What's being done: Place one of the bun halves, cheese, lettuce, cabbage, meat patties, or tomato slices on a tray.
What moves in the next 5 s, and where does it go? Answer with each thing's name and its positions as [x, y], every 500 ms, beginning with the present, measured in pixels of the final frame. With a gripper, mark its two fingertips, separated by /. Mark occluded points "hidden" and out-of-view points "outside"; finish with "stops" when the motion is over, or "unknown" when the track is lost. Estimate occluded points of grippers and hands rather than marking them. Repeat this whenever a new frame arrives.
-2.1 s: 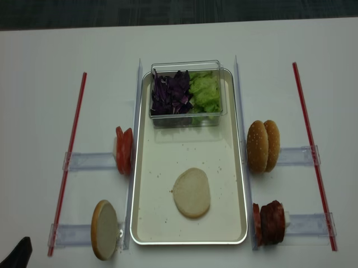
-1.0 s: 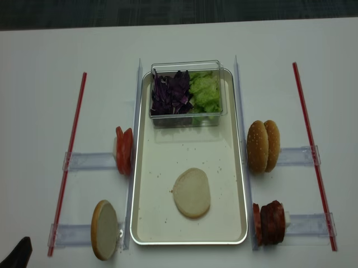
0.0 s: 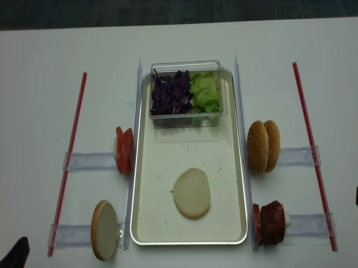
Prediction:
robot's right gripper: outside outside [348, 129]/outside [328, 84]/outside [307, 61]/[339, 58] [288, 41]/[317, 39] [308, 37]/[335, 38] [280, 42]/[307, 41] [223, 60]/[249, 56] [186, 80]/[208, 71] [187, 94]/[204, 82]

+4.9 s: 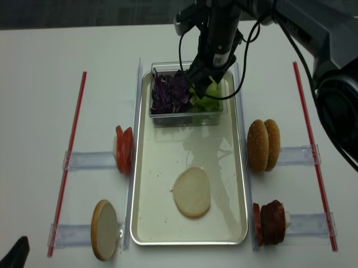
green lettuce leaf: [205, 93] [205, 93] [205, 93] [205, 95] [205, 96] [205, 97] [205, 92] [203, 81] [206, 80] [216, 91] [227, 109]
robot's right gripper: [187, 94]/[204, 82] [183, 90]/[200, 78] [184, 95]/[200, 84] [186, 101]/[200, 91] [189, 101]/[200, 94] [192, 96]/[196, 94] [191, 86]/[194, 85] [189, 69]/[191, 68] [191, 62]/[193, 61] [201, 70]/[204, 69] [224, 103]/[227, 102]

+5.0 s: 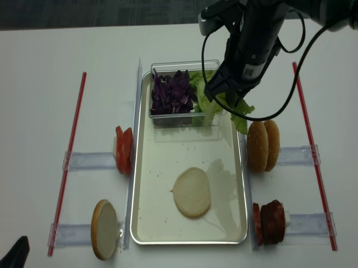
green lettuce leaf: [227, 109] [223, 145] [201, 162] [193, 182] [193, 188] [192, 191] stops
robot's right gripper: [224, 103]/[227, 102] [214, 135]/[217, 133] [187, 158]/[189, 156] [175, 175]/[177, 173] [174, 181]/[176, 179] [173, 187]/[175, 185] [166, 197]/[184, 178] [167, 202]/[186, 181] [161, 196]/[181, 175] [136, 166]/[160, 146] [130, 155]/[155, 136]

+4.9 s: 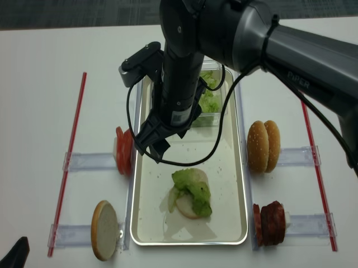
robot's right gripper: [128, 156]/[153, 137] [150, 134]/[174, 119] [209, 89]/[234, 81] [270, 63]/[296, 61] [313, 56]/[340, 55] [316, 58]/[344, 58] [329, 83]/outside [346, 108]/outside outside outside outside

